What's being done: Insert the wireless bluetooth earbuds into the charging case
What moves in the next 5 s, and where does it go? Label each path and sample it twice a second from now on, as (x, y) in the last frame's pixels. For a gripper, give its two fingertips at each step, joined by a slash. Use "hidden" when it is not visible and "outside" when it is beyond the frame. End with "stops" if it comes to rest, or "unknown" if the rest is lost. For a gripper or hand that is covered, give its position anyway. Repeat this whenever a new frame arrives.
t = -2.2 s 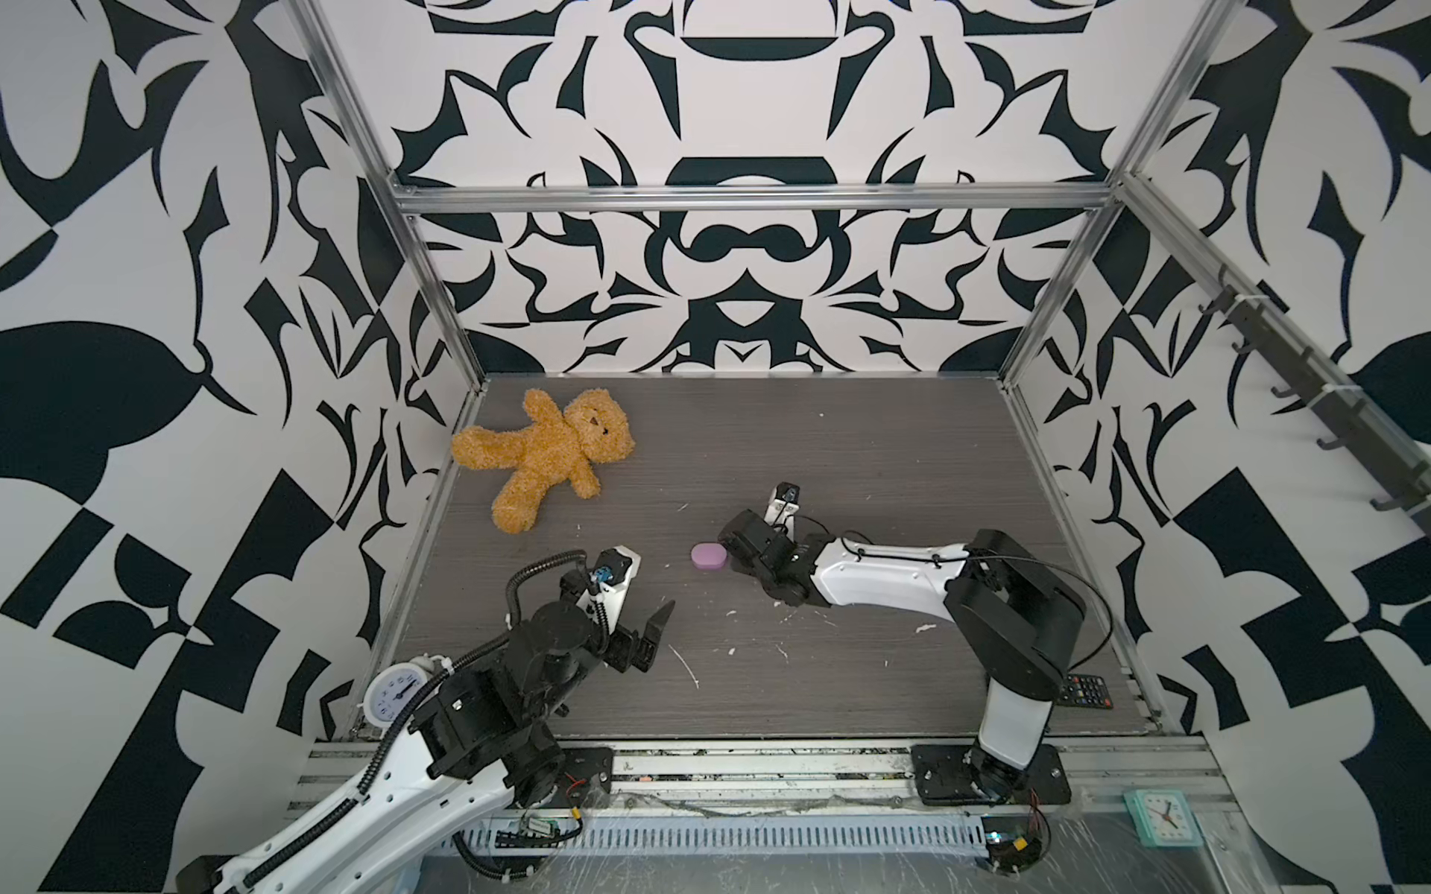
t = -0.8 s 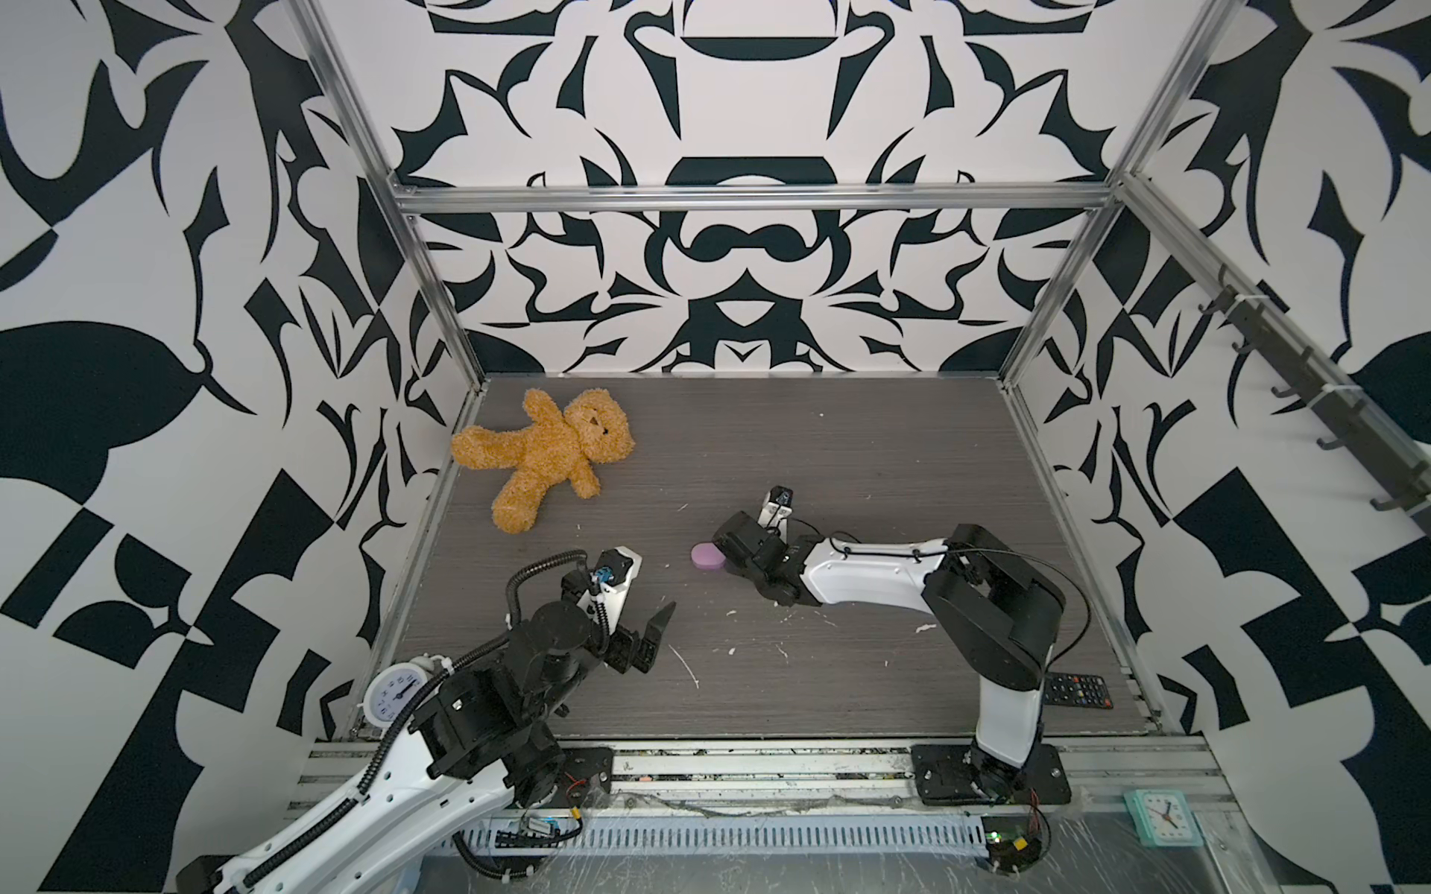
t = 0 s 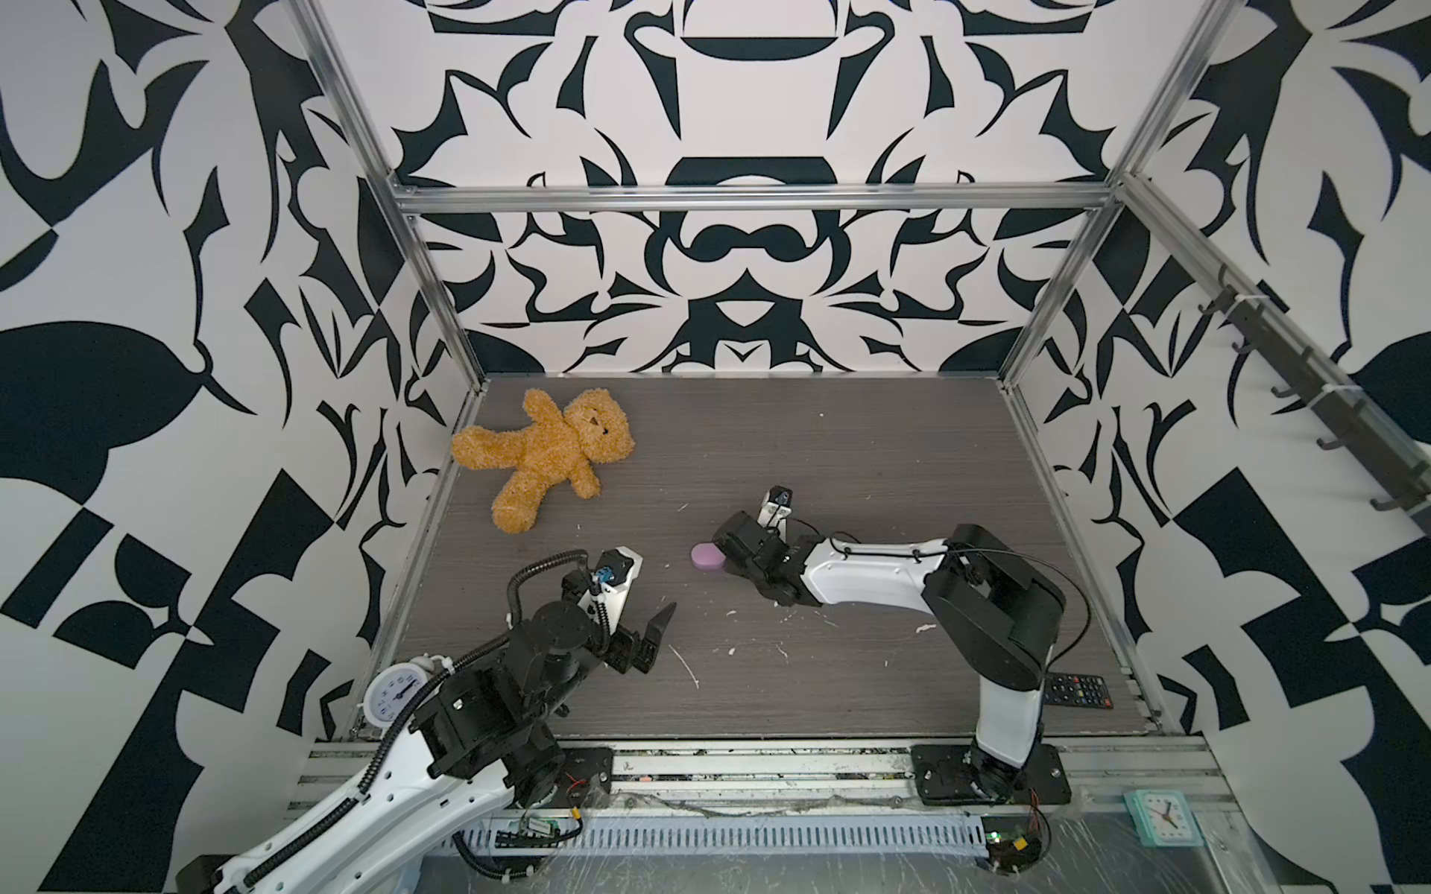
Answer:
robot's right gripper: (746, 547)/(753, 549) (746, 547)/(753, 550) (746, 551)/(754, 553) (746, 552)/(753, 554) (746, 552)/(753, 554) (746, 552)/(753, 554) (746, 552)/(753, 554) (744, 553)/(755, 556) (745, 554)/(757, 557) (741, 545)/(757, 549) (762, 534)/(800, 540)

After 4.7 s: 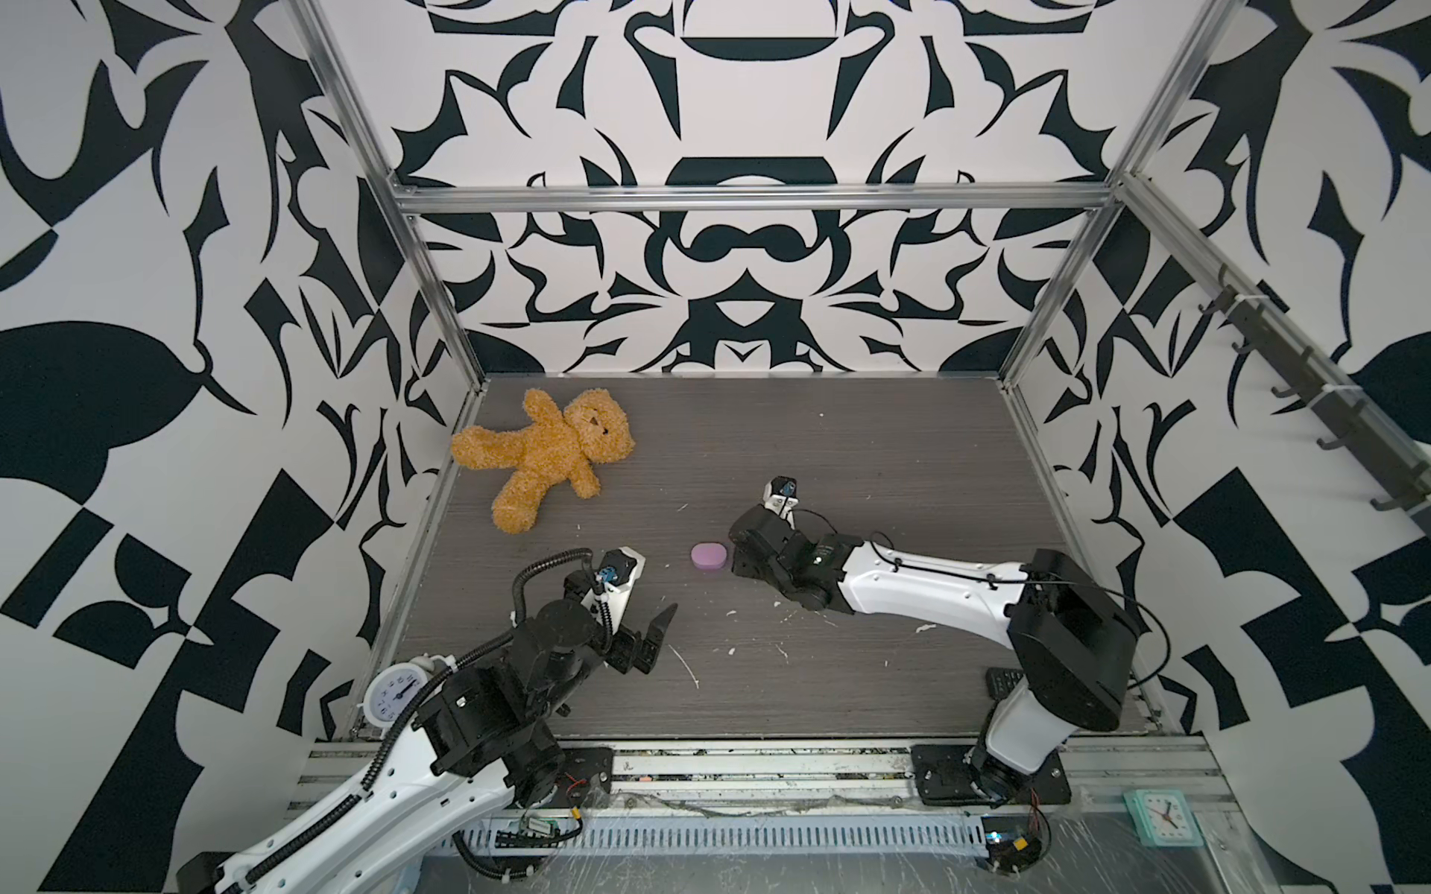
robot's left gripper: (619, 571)/(674, 607) (617, 570)/(674, 606) (628, 560)/(684, 599) (655, 572)/(704, 616) (665, 582)/(711, 629) (690, 606)/(729, 656) (692, 615)/(732, 661) (673, 595)/(720, 637) stops
robot's right gripper: (741, 543)/(761, 546) (771, 522)/(820, 527) (772, 526)/(827, 514) (761, 527)/(809, 513) (743, 534)/(788, 521) (735, 540)/(778, 527) (734, 541)/(776, 528) (731, 546)/(772, 533) stops

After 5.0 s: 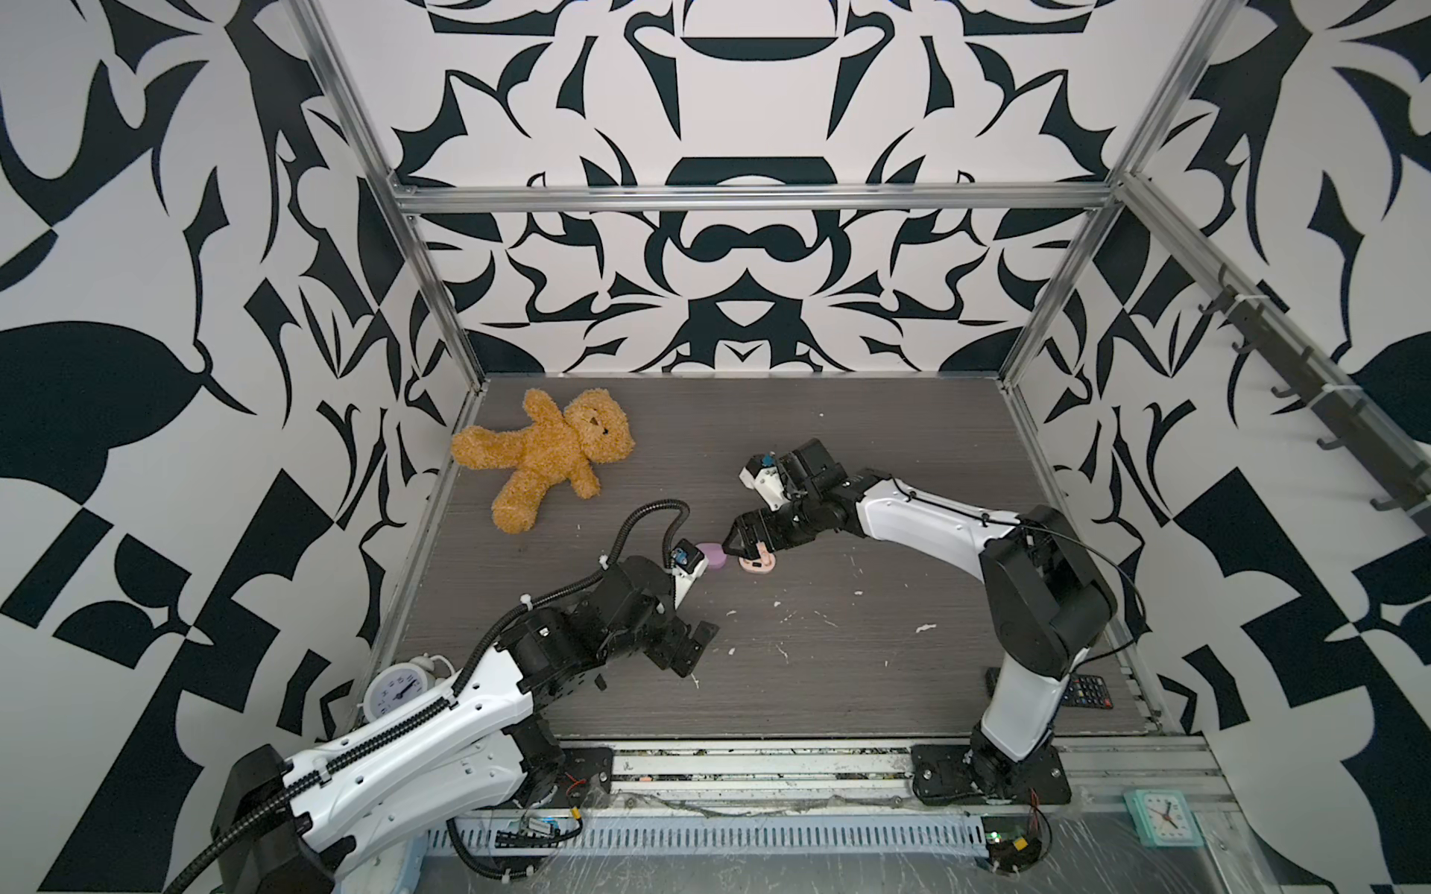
robot's left gripper: (667, 588)/(715, 630) (667, 588)/(715, 629) (668, 586)/(716, 628) (619, 555)/(680, 580) (581, 533)/(645, 538) (541, 522)/(602, 514) (530, 512)/(588, 504) (541, 509)/(596, 507) stops
robot's right gripper: (724, 549)/(764, 538) (727, 554)/(766, 543) (744, 515)/(788, 500) (825, 503)/(883, 488) (887, 486)/(953, 487) (929, 488)/(995, 498) (930, 495)/(994, 505) (936, 495)/(1000, 505) (934, 505)/(996, 515) (917, 507)/(977, 514) (910, 508)/(968, 511)

